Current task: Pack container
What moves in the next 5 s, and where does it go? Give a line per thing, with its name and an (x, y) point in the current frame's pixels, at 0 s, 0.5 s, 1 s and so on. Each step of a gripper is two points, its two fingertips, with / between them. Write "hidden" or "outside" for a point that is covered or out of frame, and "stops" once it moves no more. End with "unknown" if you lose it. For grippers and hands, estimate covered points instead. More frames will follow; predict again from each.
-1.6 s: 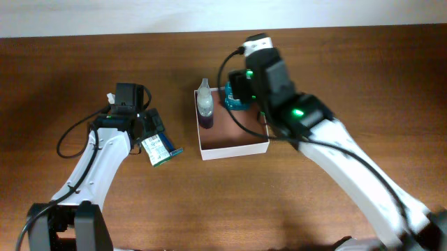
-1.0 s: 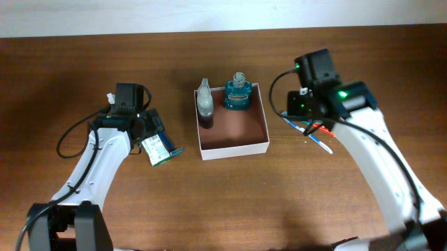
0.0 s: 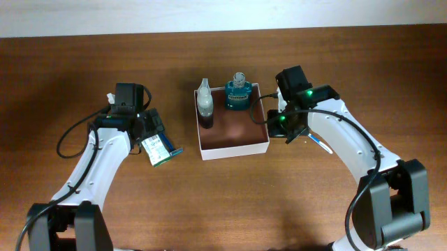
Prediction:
blue and white toothbrush: (307, 132) (307, 132) (307, 132) (307, 132) (307, 132) (307, 132) (305, 134) (305, 135) (301, 142) (274, 135) (250, 129)
robot's right gripper: (275, 132)/(275, 132) (267, 141)/(267, 141) (303, 133)/(315, 134) (304, 133)/(319, 130) (300, 139)/(311, 135) (297, 138)/(309, 134) (298, 137)/(306, 134) (301, 136)/(303, 136) (303, 141)/(304, 141) (296, 119)/(296, 119) (247, 136)/(247, 136)

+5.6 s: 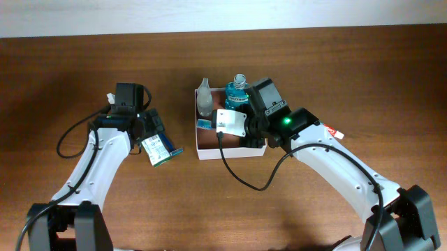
blue and white toothbrush: (230, 128) (230, 135) (230, 142) stops
red and teal toothpaste tube: (321, 125) (321, 125) (321, 125) hidden hidden (321, 125) (318, 127) (317, 128) (316, 128) (316, 129) (302, 119)
robot's right gripper: (230, 128)/(230, 128) (230, 127)/(230, 126) (228, 136)/(229, 123) (251, 126)/(261, 106) (329, 115)/(353, 111) (313, 126)/(334, 122) (304, 141)/(324, 139) (309, 134)/(325, 135) (307, 134)/(322, 136) (313, 137)/(317, 137) (318, 133)/(319, 133)

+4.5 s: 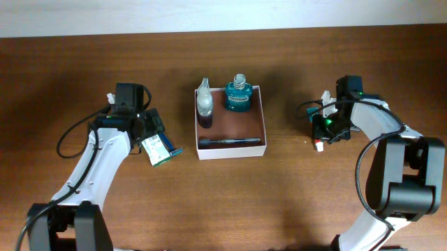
red and teal toothpaste tube: (316, 129) (302, 119) (281, 112) (245, 115) (244, 119) (242, 129) stops
robot's left gripper: (123, 137)/(154, 124) (123, 137)/(154, 124) (123, 137)/(154, 124) (123, 137)/(154, 124) (123, 137)/(154, 124) (123, 137)/(154, 124) (118, 137)/(150, 123) (115, 131)/(146, 118) (135, 141)/(159, 123) (140, 165)/(162, 146) (141, 158)/(163, 142)
robot's right gripper: (313, 137)/(317, 137) (318, 133)/(319, 133) (278, 123)/(278, 123) (249, 121)/(249, 121) (238, 122)/(255, 109) (257, 116)/(286, 103) (337, 104)/(371, 108) (343, 104)/(376, 109) stops

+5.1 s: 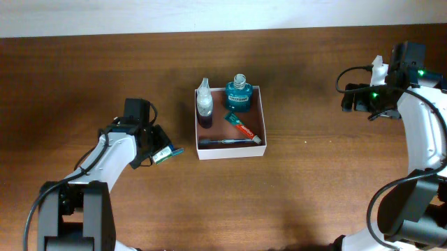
green and white soap box: (157, 148) (162, 148) (162, 148) (162, 149) (156, 150) (143, 149) (173, 123) (212, 116) (218, 118) (224, 123) (224, 124)
robot's left gripper: (142, 158)/(164, 142) (147, 154)/(169, 142) (150, 152)/(172, 142) (151, 153)/(171, 144) (152, 157)/(169, 148) (132, 160)/(146, 153) (169, 117)/(183, 113) (213, 121)/(228, 121) (211, 120)/(226, 120) (220, 124)/(236, 125) (219, 124)/(238, 125)

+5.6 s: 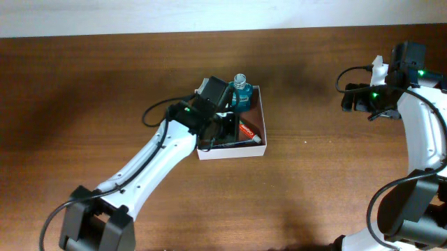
blue disposable razor: hidden (175, 141) (175, 141) (175, 141) (173, 142) (169, 144) (167, 138) (194, 112) (236, 110) hidden hidden
robot's left gripper: (217, 130)/(236, 130) (178, 132)/(196, 130) (156, 126)/(171, 119) (161, 139)/(174, 132) (168, 143)/(174, 140) (170, 143)/(173, 141) (159, 146)/(160, 145) (194, 109)/(197, 110) (244, 119)/(246, 120) (235, 118)/(244, 125) (202, 91)/(232, 105)

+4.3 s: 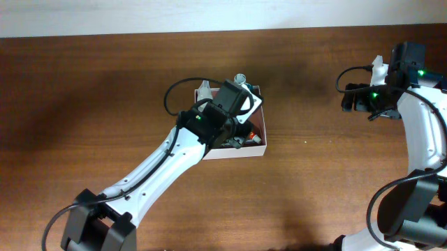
robot's left gripper: (241, 123)/(243, 124) (230, 115)/(245, 127) (105, 87)/(151, 81) (91, 93)/(133, 80) (95, 93)/(136, 80) stops
robot's right gripper: (342, 104)/(375, 109) (342, 104)/(375, 109) (342, 104)/(375, 109) (342, 104)/(375, 109) (342, 104)/(375, 109) (342, 104)/(375, 109) (353, 89)/(393, 92) (359, 102)/(414, 94) (332, 128)/(381, 120) (317, 145)/(359, 136) (315, 152)/(353, 146)

